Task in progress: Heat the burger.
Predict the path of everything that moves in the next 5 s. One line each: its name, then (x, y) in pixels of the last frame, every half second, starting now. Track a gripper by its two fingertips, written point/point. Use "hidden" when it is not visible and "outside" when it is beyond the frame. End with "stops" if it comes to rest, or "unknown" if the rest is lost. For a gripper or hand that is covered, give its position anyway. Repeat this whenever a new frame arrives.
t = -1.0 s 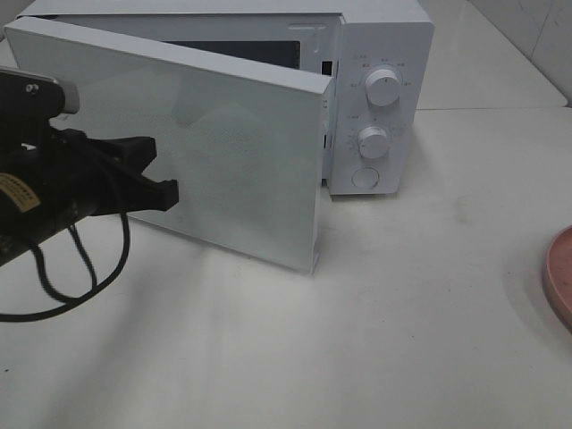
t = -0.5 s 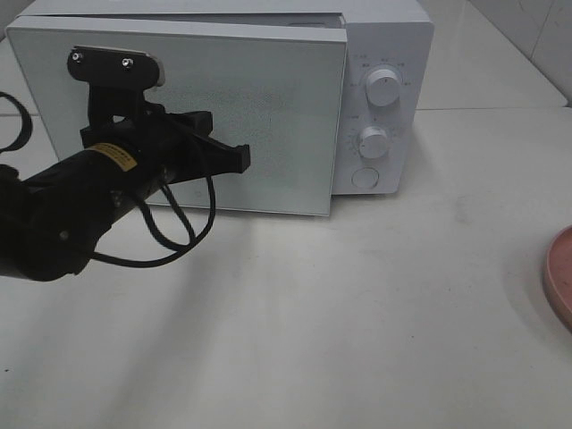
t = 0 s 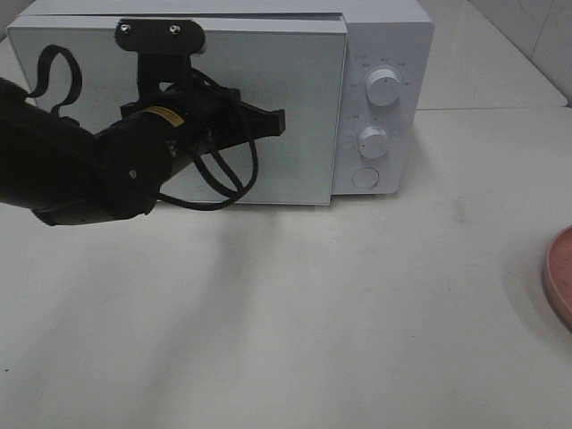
black robot gripper: (283, 122)/(240, 97) (295, 143)/(259, 120) (306, 165)/(278, 143) (317, 187)/(297, 166) (201, 212)/(137, 201) (130, 227)/(41, 223) outside outside outside outside outside

